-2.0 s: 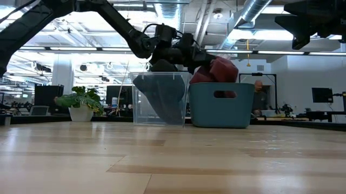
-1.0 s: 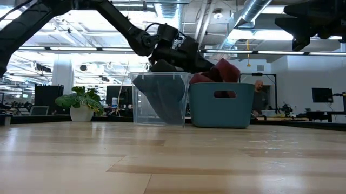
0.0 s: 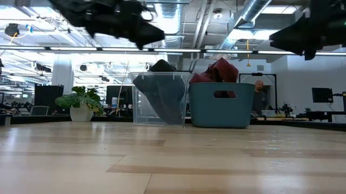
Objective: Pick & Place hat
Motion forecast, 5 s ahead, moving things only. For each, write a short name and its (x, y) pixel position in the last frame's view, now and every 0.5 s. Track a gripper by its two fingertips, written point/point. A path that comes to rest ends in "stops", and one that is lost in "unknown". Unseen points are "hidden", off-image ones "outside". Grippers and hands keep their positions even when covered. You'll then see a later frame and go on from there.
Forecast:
robot's left gripper: (166, 38)/(165, 34) (133, 36)/(132, 32) (129, 38)/(127, 34) (129, 38)/(127, 34) (129, 39)/(127, 34) (128, 43)/(127, 38) (128, 43)/(127, 39) (128, 43)/(127, 39) (144, 43)/(143, 40) (181, 47)/(182, 44) (180, 77)/(182, 77)
robot's right gripper: (269, 38)/(271, 43) (260, 45)/(262, 48) (253, 58)/(253, 58) (237, 60)/(237, 60) (218, 77)/(218, 77) (211, 74)/(211, 74) (210, 79)/(210, 79) (207, 59)/(207, 59) (220, 38)/(220, 38) (226, 42)/(226, 42) (226, 43)/(226, 43)

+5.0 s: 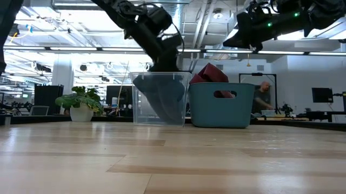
robot's left gripper: (180, 77)/(182, 77) (165, 82)/(167, 83) (163, 73)/(165, 73) (153, 33)/(155, 31) (122, 46)/(121, 43) (104, 61)/(101, 57) (100, 69)/(96, 65) stops
robot's right gripper: (226, 43)/(226, 43) (226, 46)/(226, 46) (226, 45)/(226, 45) (232, 27)/(232, 27) (270, 8)/(270, 8) (279, 37)/(279, 37) (273, 47)/(273, 47) (275, 45)/(275, 45) (274, 51)/(274, 51) stops

